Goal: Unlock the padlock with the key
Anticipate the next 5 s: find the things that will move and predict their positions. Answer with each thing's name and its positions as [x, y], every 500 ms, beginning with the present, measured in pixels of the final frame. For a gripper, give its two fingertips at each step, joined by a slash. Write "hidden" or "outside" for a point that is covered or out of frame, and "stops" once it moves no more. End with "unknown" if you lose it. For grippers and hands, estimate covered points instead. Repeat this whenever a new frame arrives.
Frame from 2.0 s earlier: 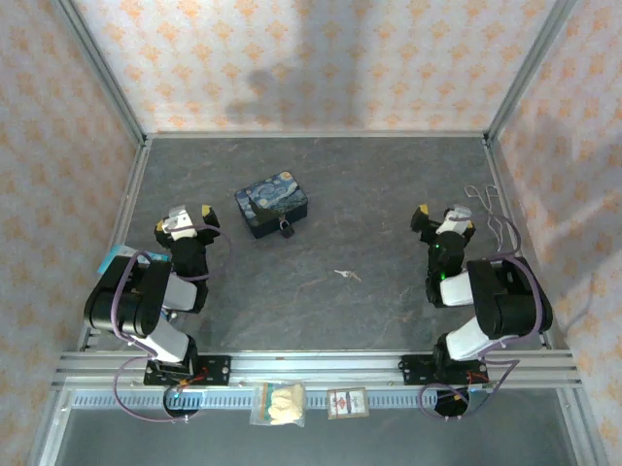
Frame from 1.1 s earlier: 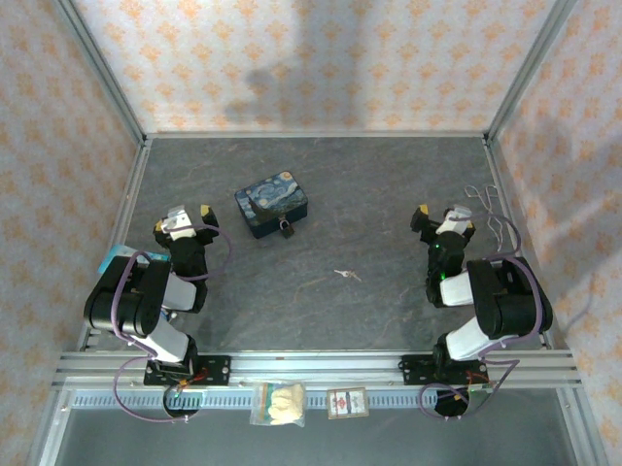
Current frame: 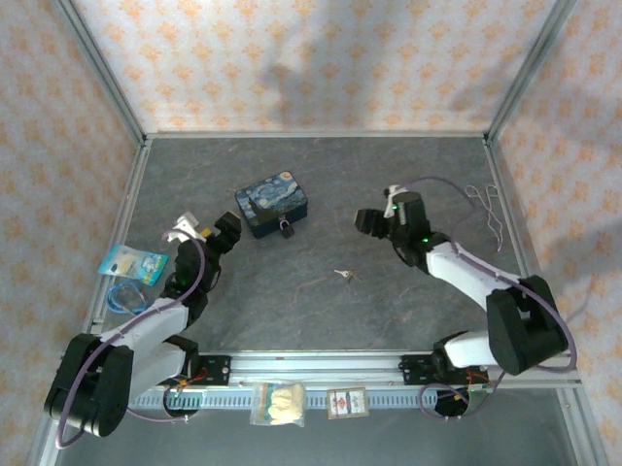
silver keys on a ring: [347, 275] [347, 275] hidden hidden hidden hidden [336, 262] [330, 240] [328, 233] [326, 234] [323, 231]
robot's left gripper: [209, 229]/[230, 212] [229, 236]/[247, 219] [232, 234]/[250, 217] [233, 232]/[251, 216] [234, 227]/[251, 211] [250, 229]/[264, 213] [282, 241]/[293, 226] [309, 242]/[317, 227] [315, 235]/[320, 222] [319, 228]/[321, 223] [317, 218]/[317, 218]
robot's right gripper: [361, 215]/[381, 217] [336, 257]/[350, 253] [337, 268]/[349, 265] [341, 272]/[350, 269] [344, 272]/[350, 270] [345, 270]/[345, 270] [338, 257]/[338, 257] [338, 234]/[338, 234] [335, 227]/[335, 227] [331, 230]/[331, 230] [325, 224]/[336, 225]

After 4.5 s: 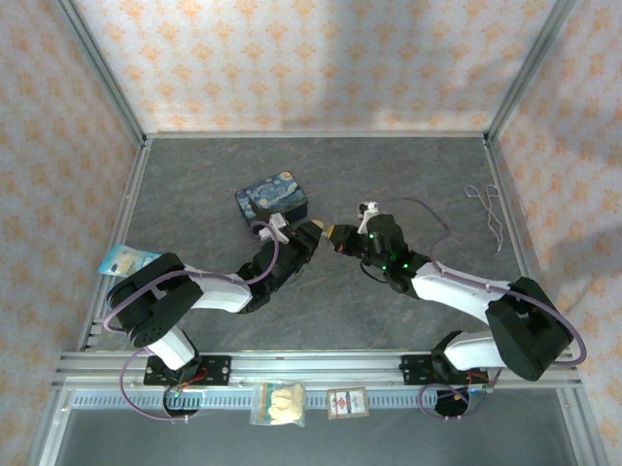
silver keys on a ring: [326, 234] [323, 231] [321, 228] [319, 224] [319, 228] [318, 224] [322, 217] [332, 222] [334, 221] [336, 219] [341, 223]
robot's left gripper: [319, 228]/[321, 223] [318, 219]/[318, 219] [318, 212]/[318, 212] [318, 212]/[318, 212] [320, 211]/[320, 211] [285, 189]/[299, 190] [284, 207]/[294, 198] [268, 238]/[282, 226] [279, 235]/[291, 227] [281, 226]/[293, 218] [283, 221]/[288, 217]
robot's right gripper: [331, 230]/[331, 230] [325, 225]/[336, 225] [327, 215]/[334, 212] [321, 220]/[323, 218] [321, 223]/[322, 222] [323, 224]/[323, 224] [327, 216]/[327, 216] [337, 224]/[337, 224] [340, 224]/[340, 224] [342, 223]/[342, 223] [345, 226]/[345, 226]

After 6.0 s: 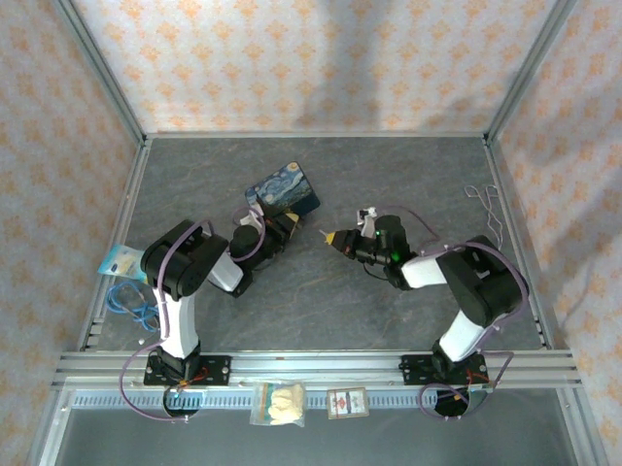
silver keys on a ring: [325, 236] [317, 234] [310, 233] [309, 233] [312, 236] [310, 236] [311, 236] [312, 236] stops
robot's right gripper: [329, 238]/[329, 238] [317, 239]/[317, 239] [313, 237]/[313, 237] [316, 235]/[316, 235] [318, 239]/[318, 239] [315, 239]/[315, 239] [315, 239]/[315, 239] [315, 240]/[315, 240] [316, 238]/[316, 238] [318, 232]/[318, 232] [322, 233]/[322, 233]

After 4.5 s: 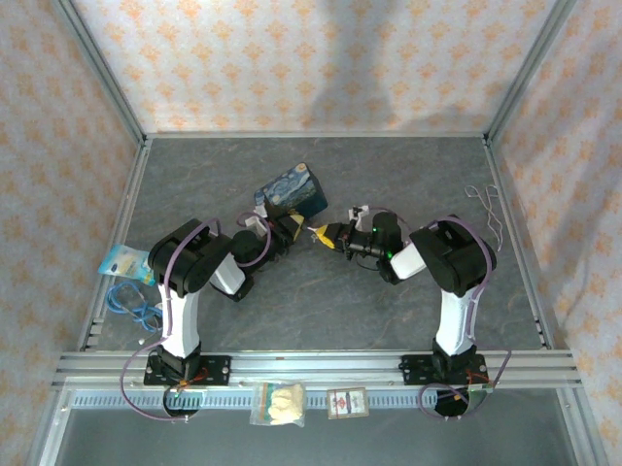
Starry Night tin box: [292, 197] [294, 198] [293, 198] [296, 197] [298, 202] stops

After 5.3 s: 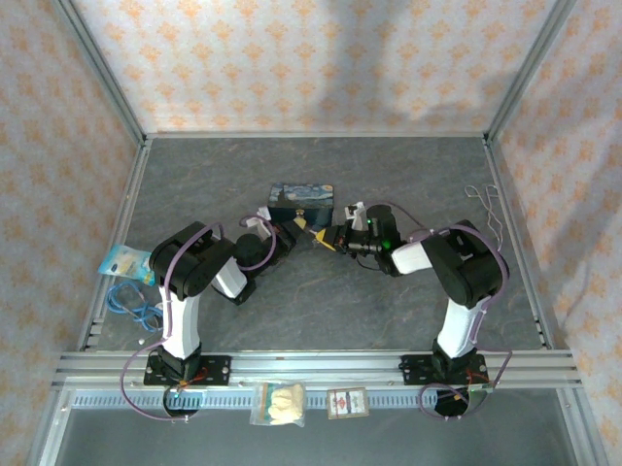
Starry Night tin box: [301, 206] [303, 207] [306, 208] [306, 207] [305, 213] [303, 218] stops
small dark padlock: [303, 223] [306, 224] [310, 226] [308, 226] [305, 234] [301, 243] hidden [302, 247] hidden hidden hidden
silver keys on a ring: [315, 235] [316, 233] [317, 232] [320, 234] [323, 232] [326, 231] [323, 229] [321, 223] [322, 224] [326, 231] [330, 238]
robot's left gripper: [305, 224]/[305, 223] [312, 228]/[312, 228] [311, 229]/[311, 228] [311, 219]/[312, 218] [299, 239]/[304, 232] [309, 236]/[313, 228] [322, 229]/[324, 225] [324, 227]/[324, 227] [331, 224]/[331, 224] [329, 242]/[329, 242] [329, 240]/[329, 240]
robot's right gripper: [318, 237]/[318, 237] [318, 227]/[320, 229] [321, 229]/[321, 229] [327, 229]/[327, 229] [338, 228]/[338, 228] [331, 226]/[331, 226] [327, 223]/[327, 223] [328, 220]/[332, 223] [332, 217]/[337, 217] [330, 238]/[333, 238] [331, 238]/[333, 237]

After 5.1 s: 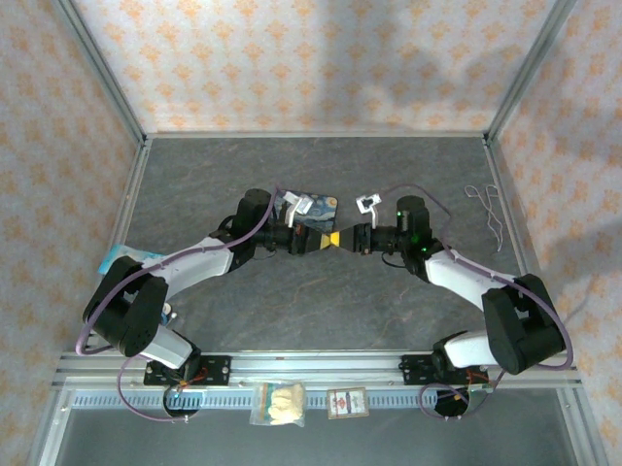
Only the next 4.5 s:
silver keys on a ring: [330, 240] [331, 241] [334, 240] [333, 242] [332, 241] [331, 243] [332, 242] [337, 240] [341, 237] [344, 236]
robot's left gripper: [329, 240]/[329, 240] [330, 240]/[330, 240] [330, 236]/[330, 236] [329, 239]/[329, 239] [330, 241]/[330, 241] [330, 241]/[330, 241] [331, 237]/[331, 237] [311, 219]/[319, 219] [274, 252]/[287, 247] [294, 245]/[306, 240]
robot's right gripper: [331, 238]/[333, 237] [331, 239]/[334, 238] [332, 243]/[335, 242] [335, 239]/[339, 237] [333, 238]/[335, 237] [333, 239]/[333, 239] [334, 237]/[334, 237] [335, 237]/[335, 237] [348, 236]/[348, 236] [349, 231]/[349, 231]

